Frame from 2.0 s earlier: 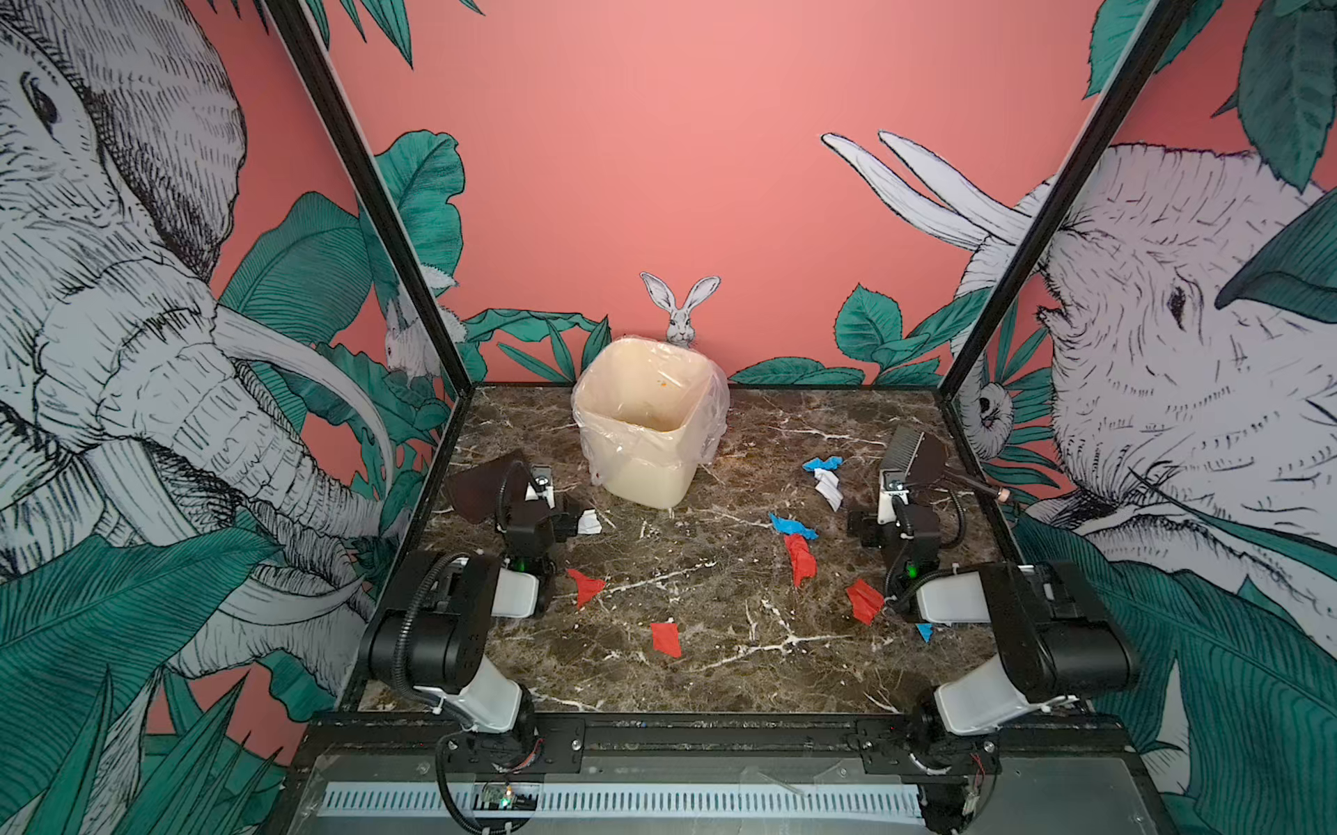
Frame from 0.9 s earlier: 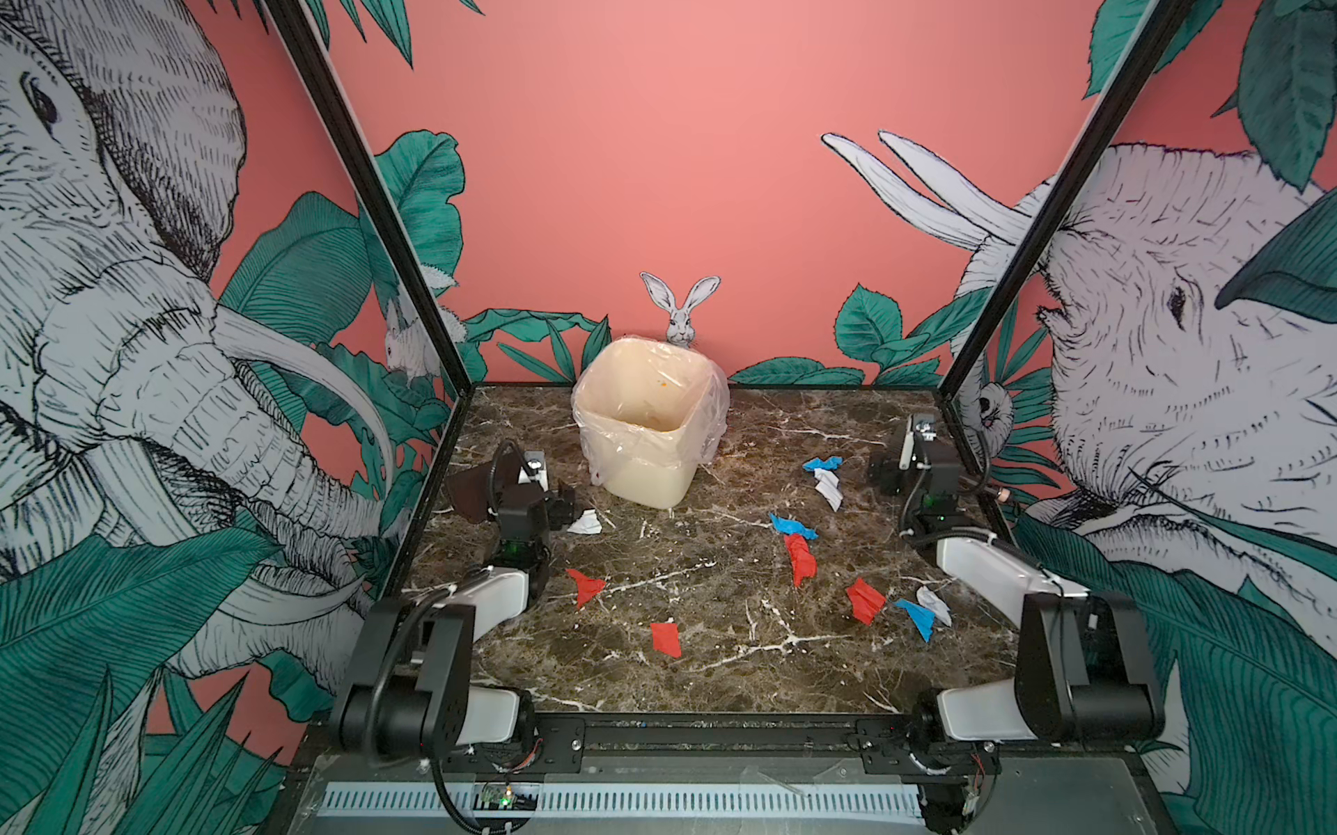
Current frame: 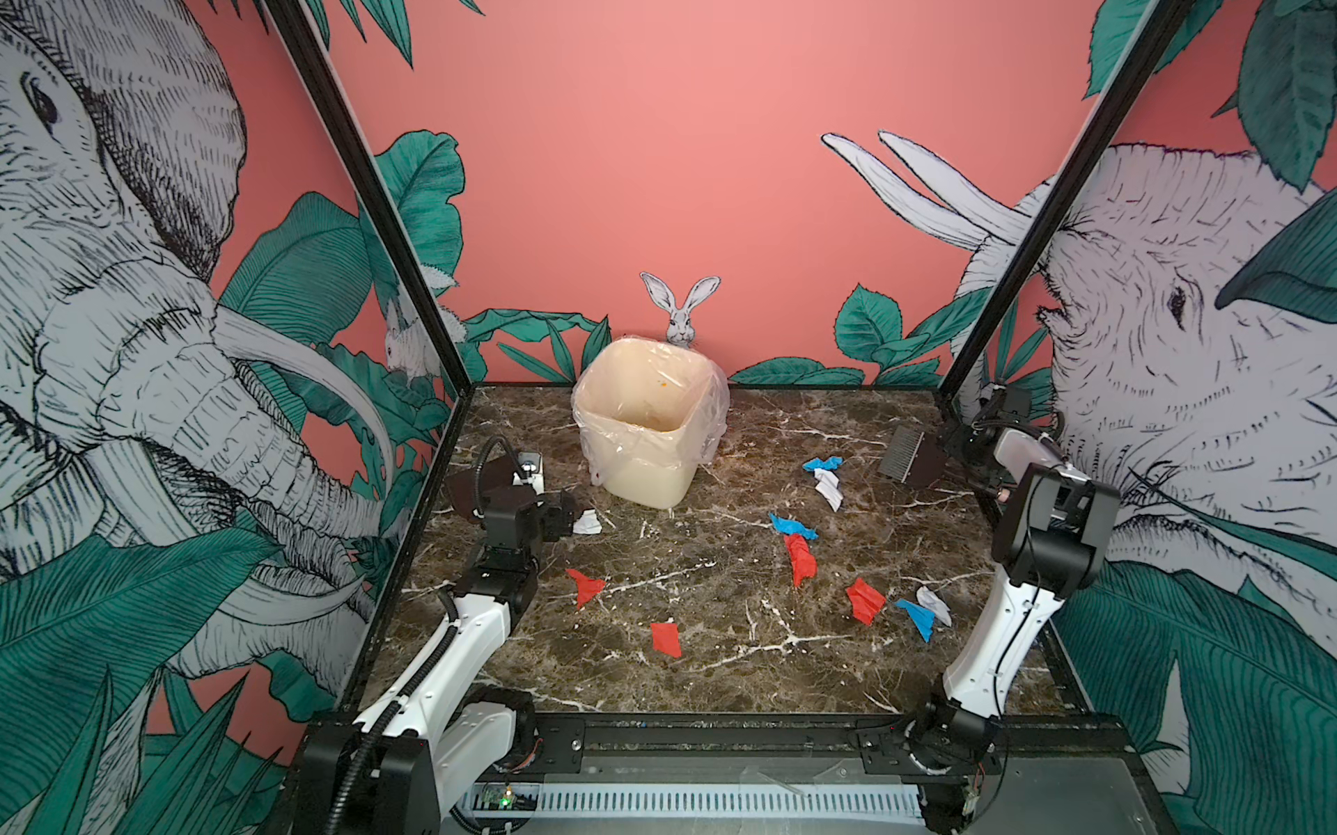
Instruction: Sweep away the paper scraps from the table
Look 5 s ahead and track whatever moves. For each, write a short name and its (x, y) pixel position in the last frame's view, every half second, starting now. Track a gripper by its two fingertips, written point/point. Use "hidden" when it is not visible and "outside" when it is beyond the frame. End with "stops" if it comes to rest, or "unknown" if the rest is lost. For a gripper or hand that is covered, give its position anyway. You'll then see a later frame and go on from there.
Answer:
dark brown hand brush: (927, 461) (927, 463) (926, 465) (914, 491) (897, 498) (895, 499) (893, 499) (889, 491) (878, 451) (805, 435) (763, 421)
left gripper: (564, 493)/(583, 509) (565, 495)/(583, 509) (566, 497)/(583, 509) (566, 497)/(583, 509) (570, 499)/(587, 511) (572, 499)/(587, 511) (573, 500)/(587, 512) (576, 506)/(588, 514) (586, 515)/(597, 521) (683, 504)/(699, 506) (717, 458)/(743, 458)
right gripper: (950, 455)/(965, 445) (952, 469)/(964, 459) (951, 479)/(961, 471) (933, 511)/(945, 503) (904, 525)/(917, 521) (900, 529)/(912, 525) (898, 530)/(910, 526) (893, 528)/(906, 523) (886, 509)/(899, 504) (827, 507)/(840, 501) (784, 503)/(797, 497)

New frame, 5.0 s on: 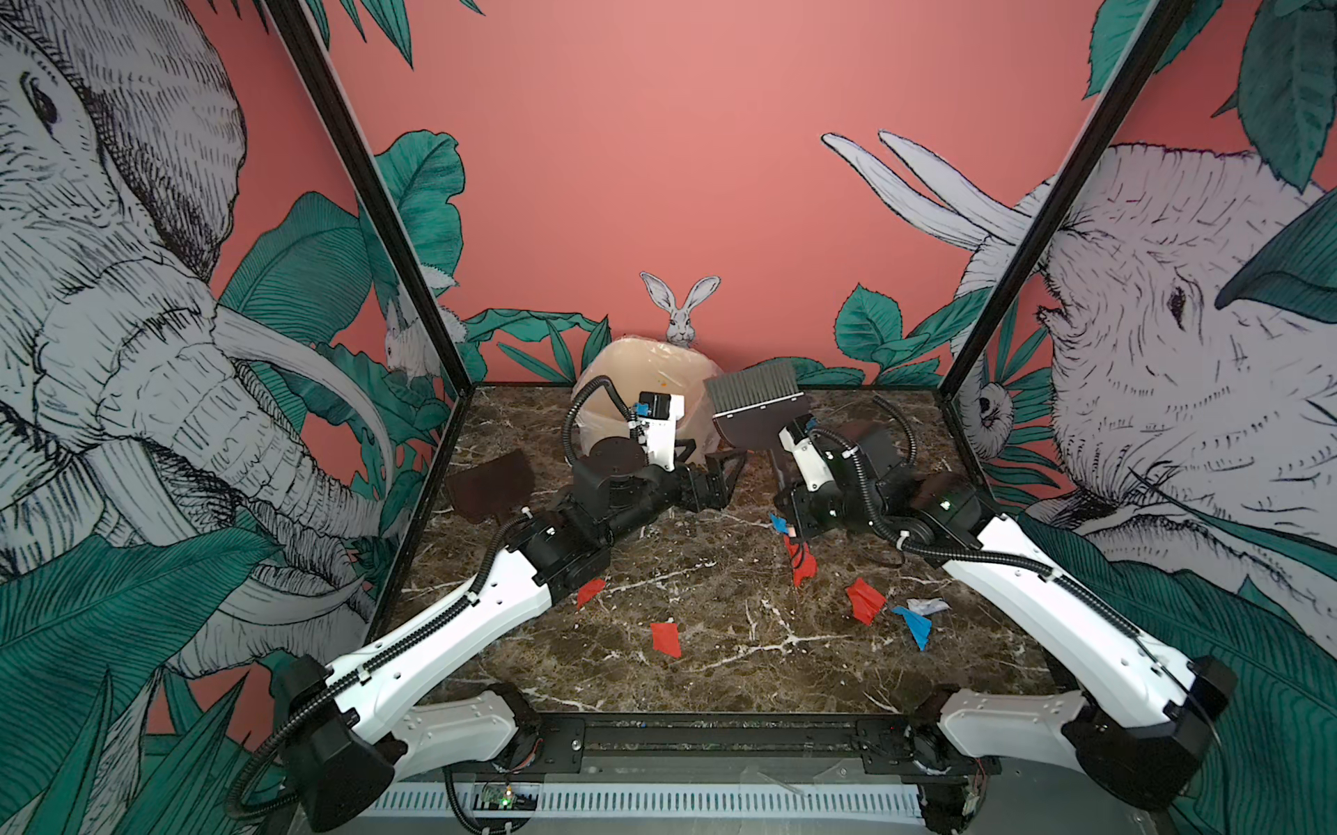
dark brown hand brush: (760, 420) (749, 420) (742, 420) (729, 421) (736, 376) (746, 346) (752, 332) (751, 327) (750, 326) (743, 323) (729, 317)
left gripper: (719, 455)/(746, 455) (731, 433)/(755, 438) (735, 424)/(750, 432) (723, 422)/(733, 428) (728, 379)/(738, 387) (737, 352)/(747, 360) (744, 338)/(752, 347) (741, 334)/(749, 343) (739, 332)/(748, 340) (734, 330)/(742, 338) (723, 326)/(731, 334)
right gripper: (781, 503)/(794, 497) (774, 506)/(786, 500) (769, 509)/(781, 503) (763, 515)/(776, 509) (815, 490)/(824, 475) (821, 449)/(828, 434) (820, 415)/(827, 402) stops

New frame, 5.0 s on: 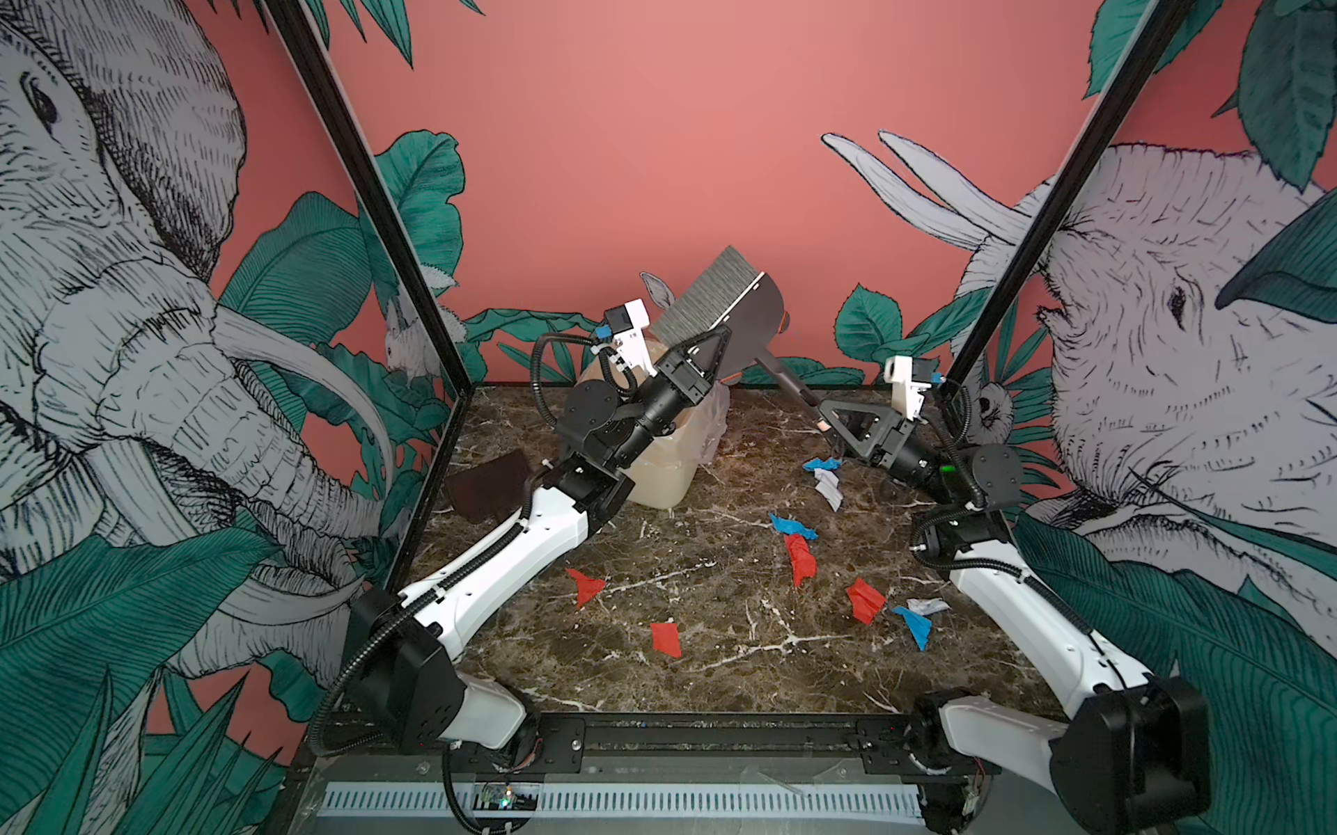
dark brown hand brush: (729, 317) (726, 320) (727, 327) (728, 328) (731, 328) (730, 329) (741, 331) (786, 348) (840, 382) (867, 438) (869, 451)
left gripper: (723, 326)/(731, 334) (721, 327)/(730, 335) (723, 333)/(731, 342) (721, 332)/(730, 340) (725, 330)/(733, 338) (726, 334)/(736, 342) (730, 345)/(740, 354) (694, 389)/(706, 398) (610, 457)/(627, 463) (539, 470)/(560, 507) (510, 501)/(535, 514)
right gripper: (817, 411)/(823, 401) (812, 410)/(819, 399) (803, 400)/(809, 387) (800, 397)/(807, 386) (802, 397)/(808, 386) (801, 398)/(807, 388) (809, 401)/(815, 389) (849, 412)/(855, 402) (898, 440)/(905, 430) (913, 474)/(919, 463) (913, 482)/(917, 472)

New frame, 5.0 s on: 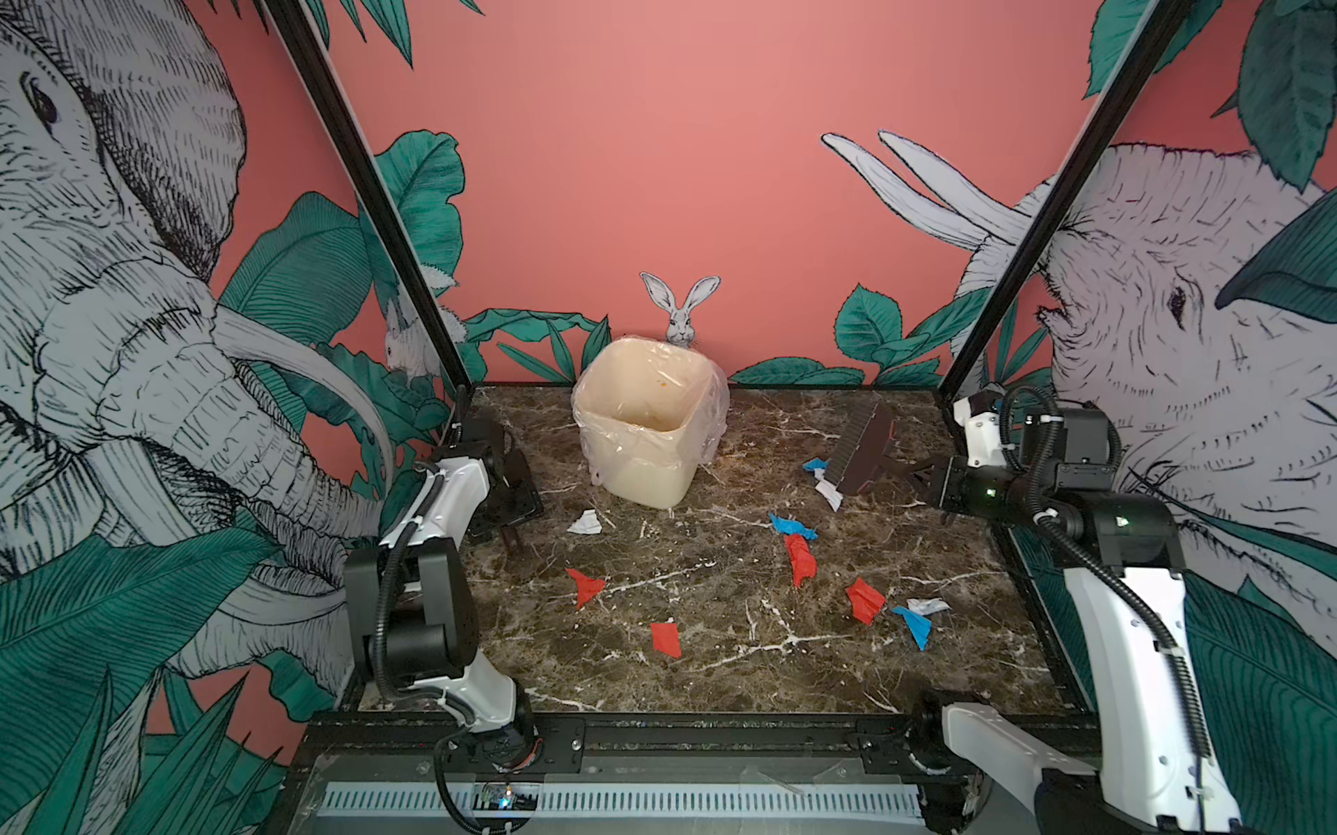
dark brown hand brush: (869, 451) (871, 451) (871, 451) (871, 451) (869, 451) (867, 451) (866, 451) (863, 450) (860, 453) (860, 469) (862, 492)
dark brown dustpan: (493, 491) (493, 491) (493, 491) (493, 491) (493, 491) (493, 491) (493, 491) (492, 488) (497, 483) (526, 499) (579, 547)
left gripper: (510, 501)/(535, 514) (503, 513)/(528, 520) (502, 521)/(524, 525) (503, 527)/(523, 528) (504, 529)/(520, 528) (504, 530)/(518, 528) (504, 530)/(517, 528) (502, 529)/(514, 526) (497, 527)/(509, 526) (507, 550)/(519, 554) (540, 606)/(551, 613)

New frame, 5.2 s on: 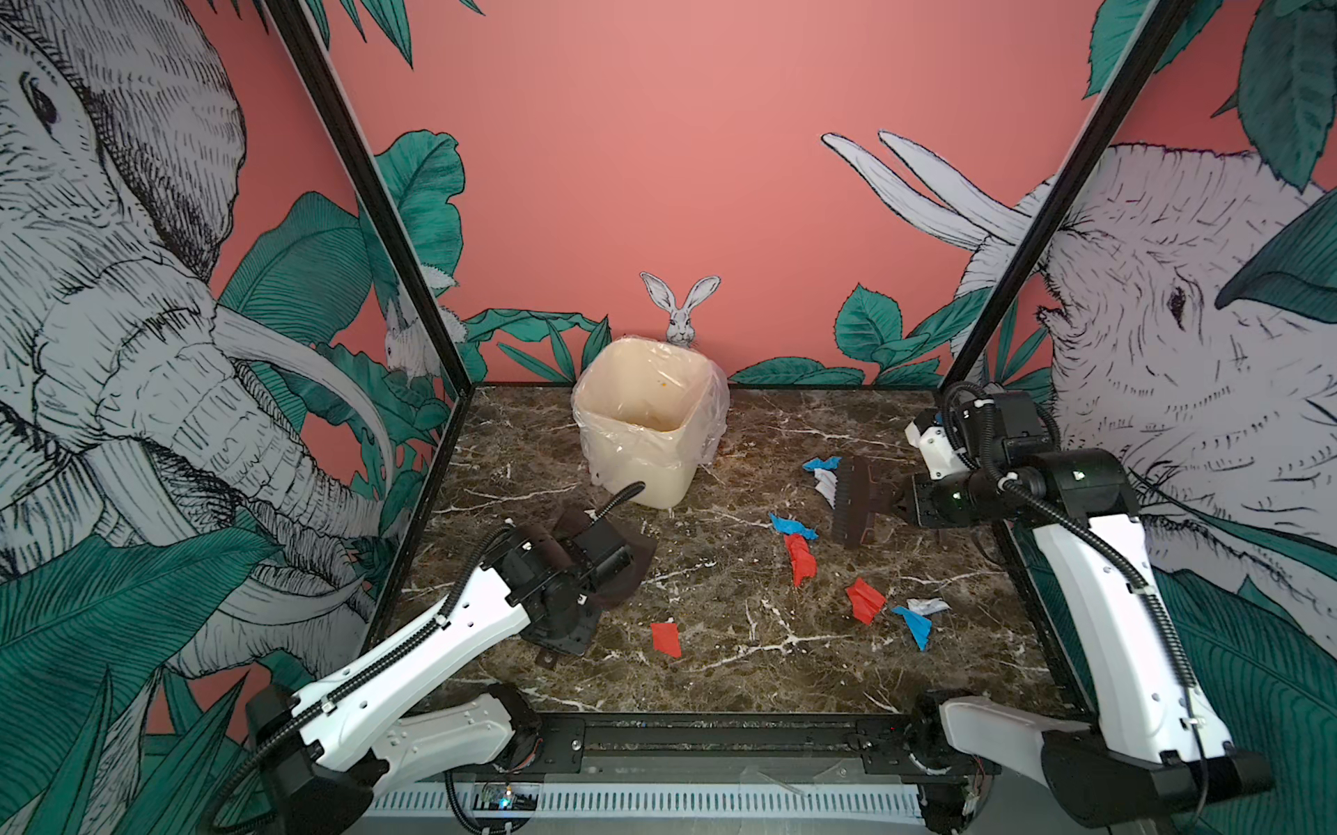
dark brown hand brush: (863, 501) (892, 534) (909, 543) (894, 551) (882, 566) (870, 581) (859, 595) (852, 605) (827, 603) stops
dark brown dustpan: (600, 566) (702, 591) (742, 620) (752, 630) (748, 636) (745, 641) stops
red paper scrap: (865, 601) (865, 601) (865, 601) (865, 601) (845, 606) (826, 610) (810, 613) (810, 612) (788, 616) stops
left gripper: (554, 628)/(564, 637) (637, 633)/(646, 643) (671, 639)/(677, 649) (677, 643)/(681, 655) (675, 647)/(679, 659) stops
right gripper: (894, 507)/(896, 497) (905, 532)/(905, 520) (911, 541)/(911, 528) (896, 547)/(896, 534) (884, 559)/(884, 546) (872, 571)/(871, 558) (861, 582)/(859, 570) (854, 593)/(850, 580) (838, 591)/(833, 578) stops

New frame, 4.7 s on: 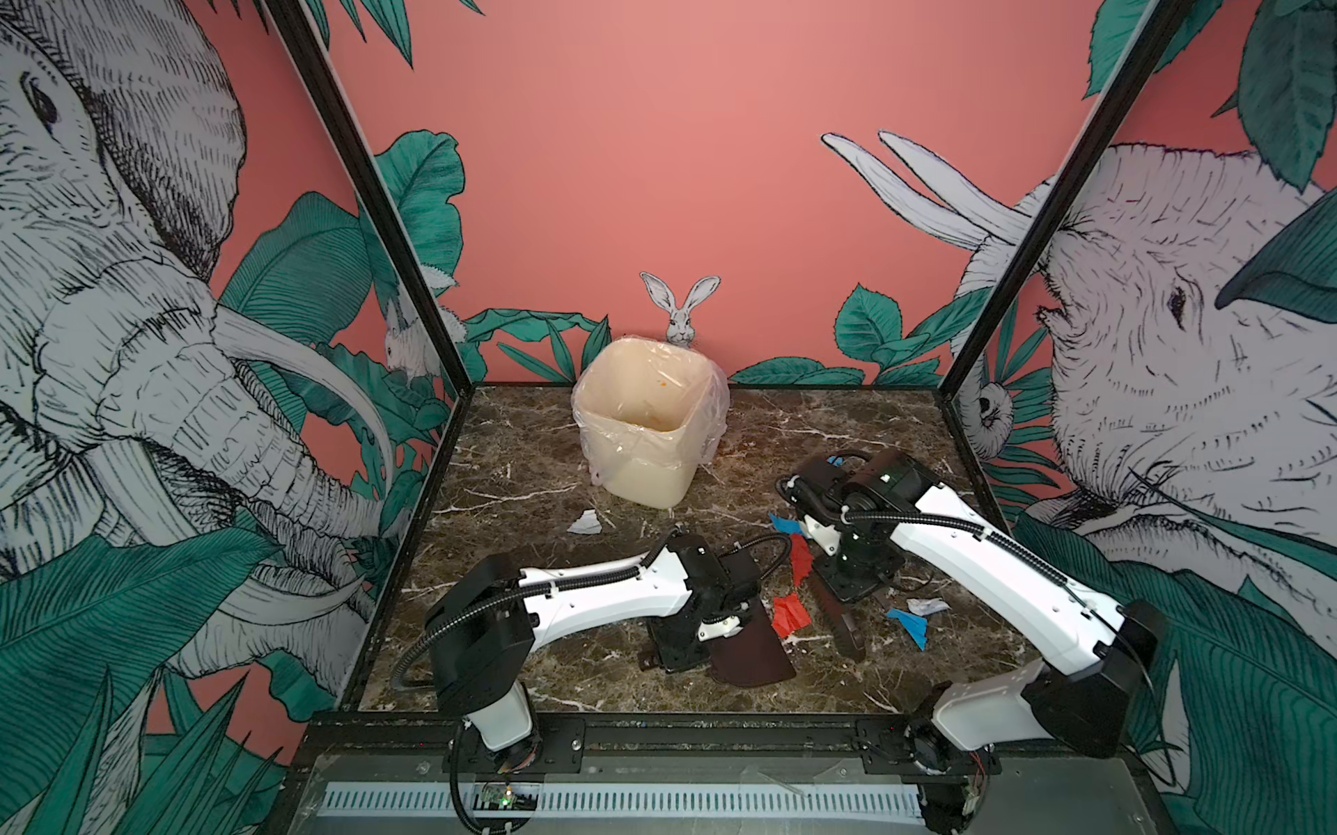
dark brown hand brush: (840, 603) (819, 612) (789, 602) (817, 566) (828, 546) (822, 542) (816, 540) (808, 536) (802, 542) (796, 550) (792, 555)
dark brown dustpan: (742, 645) (739, 645) (740, 638) (744, 605) (744, 558) (723, 489) (673, 429) (612, 384) (597, 363) (594, 350) (603, 356)
red paper scrap: (790, 614) (781, 614) (730, 630) (735, 598) (735, 550) (714, 479) (663, 421) (602, 378) hidden hidden hidden
left gripper: (668, 649)/(673, 662) (666, 649)/(671, 662) (667, 645)/(671, 657) (669, 622)/(675, 634) (669, 587)/(676, 599) (652, 536)/(660, 547) (614, 486)/(624, 494) (566, 443)/(579, 449) (568, 425)/(580, 431) (585, 416)/(596, 423) (617, 422)/(628, 426)
right gripper: (844, 591)/(840, 578) (825, 597)/(821, 584) (807, 590)/(803, 577) (842, 563)/(841, 552) (859, 548)/(859, 538) (859, 546)/(859, 535) (856, 544)/(856, 533) (850, 543)/(850, 532) (846, 547)/(846, 537) (841, 554)/(841, 544) (838, 557)/(838, 547)

